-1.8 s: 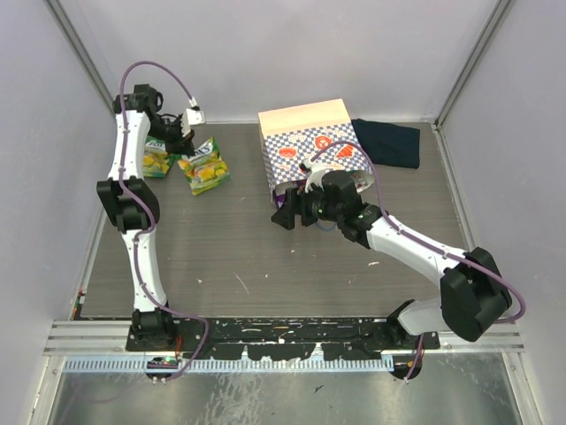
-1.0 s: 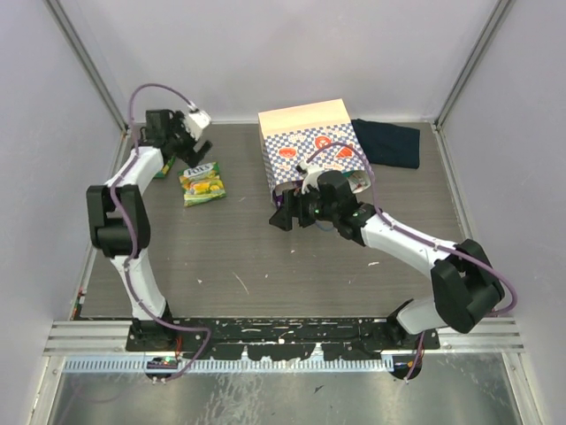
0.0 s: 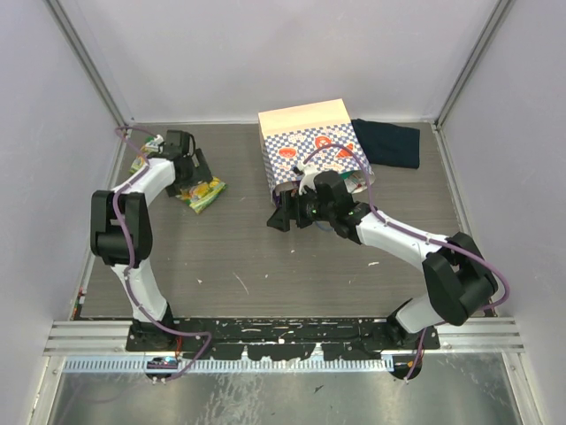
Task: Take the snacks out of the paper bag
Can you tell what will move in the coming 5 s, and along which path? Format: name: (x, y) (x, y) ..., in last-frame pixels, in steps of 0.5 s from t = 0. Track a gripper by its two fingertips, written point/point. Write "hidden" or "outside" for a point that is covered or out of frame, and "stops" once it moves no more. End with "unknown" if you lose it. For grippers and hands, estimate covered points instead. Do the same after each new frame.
green-yellow candy packet: (196, 188) (197, 185) (198, 182) (200, 178) (206, 171) (196, 165) (190, 163) stops
robot's left gripper: (182, 192)/(208, 181) (185, 192)/(212, 182) (185, 197)/(212, 188) (187, 183)/(214, 180) (192, 170)/(216, 179) (180, 165)/(201, 176) (176, 159)/(197, 172) (207, 127)/(232, 140) (281, 169)/(295, 196) (324, 169)/(327, 198) (335, 144)/(335, 145)
robot's right gripper: (268, 223)/(287, 216) (267, 225)/(286, 218) (267, 227)/(286, 220) (268, 226)/(287, 220) (269, 227)/(288, 221) (269, 228)/(289, 222) (270, 230)/(291, 222) (288, 228)/(310, 220) (350, 185)/(373, 196) (358, 186)/(376, 202) (320, 206)/(333, 221)

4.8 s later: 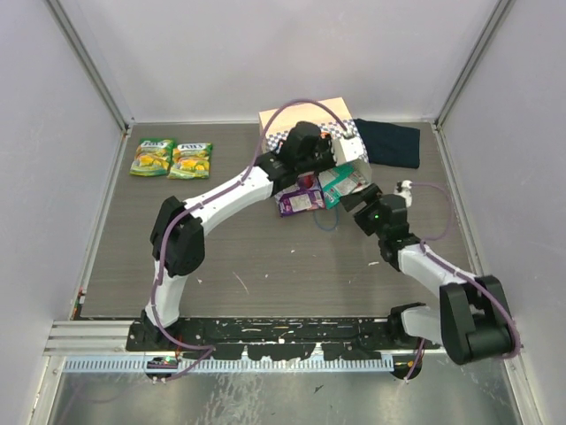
purple candy packet: (298, 195) (300, 196) (302, 197) (305, 207) (278, 229) (239, 216) (216, 208) (228, 233) (231, 240) (230, 239) (203, 232)
robot's left gripper: (337, 155)/(337, 156) (334, 152)/(334, 153) (334, 152)/(334, 153) (318, 140)/(337, 165) (246, 124)/(271, 146) (132, 136)/(162, 125) (128, 144)/(156, 128) (200, 187)/(229, 182) (220, 225)/(247, 240) (224, 230)/(248, 246) (192, 232)/(221, 233)
robot's right gripper: (340, 198)/(354, 214) (308, 200)/(318, 213) (300, 207)/(305, 216) (304, 212)/(304, 213) (295, 235)/(295, 235) (224, 239)/(224, 238) (234, 233)/(233, 217) (250, 257)/(268, 226) (285, 232)/(306, 214) (292, 228)/(311, 216) (292, 226)/(311, 215)

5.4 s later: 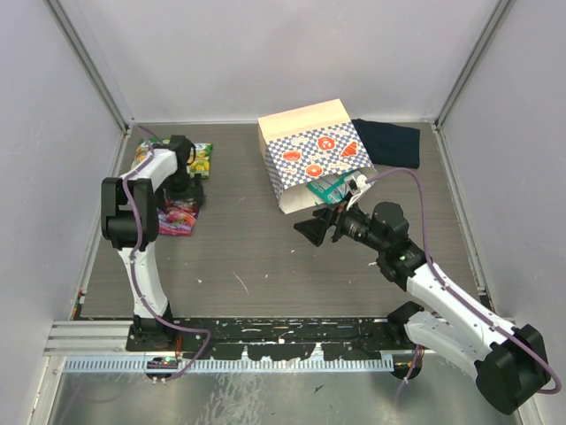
purple candy packet: (178, 213) (165, 199) (154, 202) (143, 204) (138, 205) stops
teal candy packet: (338, 186) (338, 186) (338, 186) (338, 186) (337, 189) (336, 196) (335, 203) (361, 208) (396, 212) (393, 203) (389, 199)
robot's left gripper: (167, 213)/(196, 210) (152, 200)/(181, 197) (132, 205)/(161, 201) (157, 162)/(188, 164) (205, 134)/(236, 137) (209, 142)/(239, 145) (207, 141)/(237, 144) (205, 139)/(235, 143) (205, 142)/(235, 146) (205, 143)/(235, 147) (238, 158)/(262, 175)
robot's right gripper: (296, 224)/(313, 212) (294, 225)/(312, 214) (291, 229)/(309, 218) (310, 213)/(331, 214) (350, 210)/(359, 226) (350, 186)/(355, 198) (348, 199)/(348, 199) (388, 210)/(389, 210) (411, 207)/(413, 210) (405, 161)/(426, 185) (362, 230)/(383, 249)

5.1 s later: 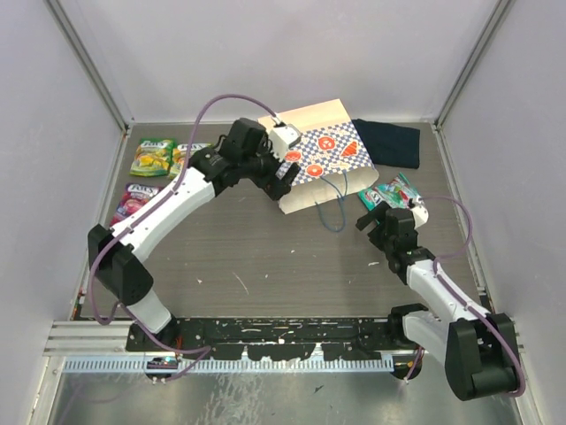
robot's left gripper: (266, 165)/(288, 187) (275, 134)/(302, 135) (276, 131)/(303, 131) (274, 130)/(301, 131) (276, 131)/(303, 132) (277, 133)/(304, 133) (279, 135)/(306, 136) (286, 165)/(309, 177) (301, 165)/(314, 190) (309, 147)/(321, 175) (321, 139)/(333, 164)
robot's right gripper: (360, 220)/(380, 238) (352, 208)/(373, 225) (322, 197)/(345, 210) (319, 184)/(342, 196) (326, 180)/(348, 191) (336, 179)/(337, 180) (335, 163)/(335, 164) (319, 145)/(319, 145) (326, 145)/(326, 145) (325, 146)/(325, 146) (320, 145)/(327, 147)

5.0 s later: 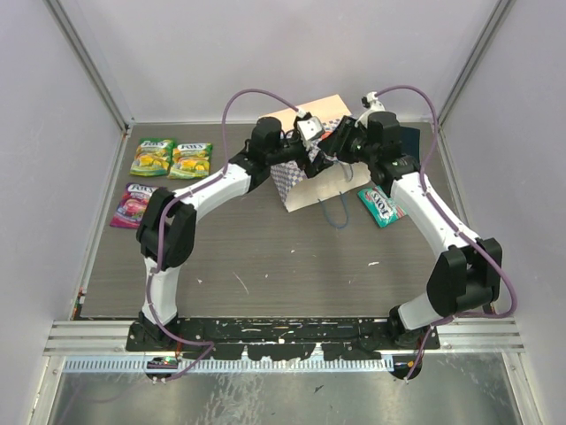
teal candy packet: hidden hidden hidden (329, 156) (329, 156) (329, 157) (326, 162) (345, 187) (380, 229) (409, 261) (417, 255)
orange snack packet: hidden hidden hidden hidden hidden hidden (308, 159) (305, 161) (301, 165) stops
robot's left gripper: (322, 138)/(334, 163) (334, 133)/(344, 159) (347, 159)/(351, 178) (347, 138)/(347, 138) (340, 134)/(340, 135) (340, 135)/(340, 136) (340, 138)/(341, 139) (330, 137)/(331, 137) (316, 128)/(316, 128) (315, 135)/(315, 135) (314, 140)/(315, 140)
robot's right gripper: (318, 144)/(329, 147) (350, 126)/(377, 134) (371, 164)/(397, 179) (355, 208)/(369, 227) (340, 174)/(344, 190) (330, 156)/(332, 164) (329, 153)/(329, 154) (333, 171)/(333, 172) (384, 223)/(385, 223) (417, 247)/(419, 249) (411, 194)/(427, 220)

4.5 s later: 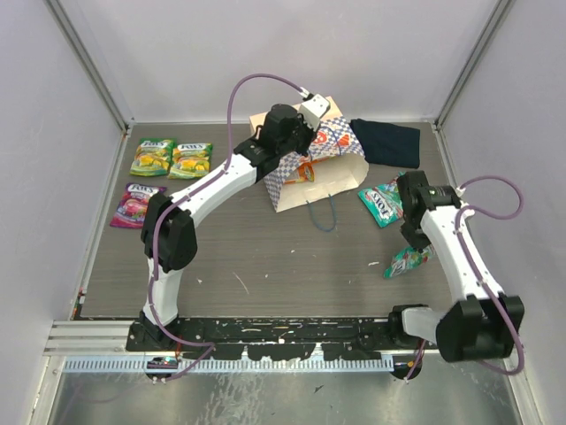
checkered paper bag: (308, 153) (308, 154) (308, 154) (308, 155) (306, 154) (300, 152) (296, 151) stops
teal candy packet: (389, 199) (389, 199) (389, 199) (389, 199) (385, 194) (380, 189) (379, 188) (382, 186) (384, 182) (379, 185) (374, 186)
teal candy packet: (409, 261) (416, 255) (417, 256) (415, 247) (409, 233) (404, 225) stops
orange snack packet: (298, 168) (298, 168) (298, 168) (298, 168) (297, 169) (290, 167) (281, 166) stops
robot's left gripper: (315, 134)/(315, 135) (315, 139)/(315, 140) (312, 143)/(313, 143) (309, 151)/(310, 152) (308, 150)/(308, 151) (304, 141)/(304, 141) (292, 136)/(293, 137) (291, 136)/(292, 137) (290, 138)/(291, 139) stops
robot's right gripper: (416, 247)/(418, 249) (411, 194)/(427, 219) (412, 256)/(429, 281) (408, 238)/(422, 264) (400, 229)/(416, 253) (393, 208)/(413, 230) (391, 162)/(410, 182) (379, 184)/(392, 196) (397, 183)/(402, 194) (379, 183)/(382, 198) (378, 181)/(378, 181)

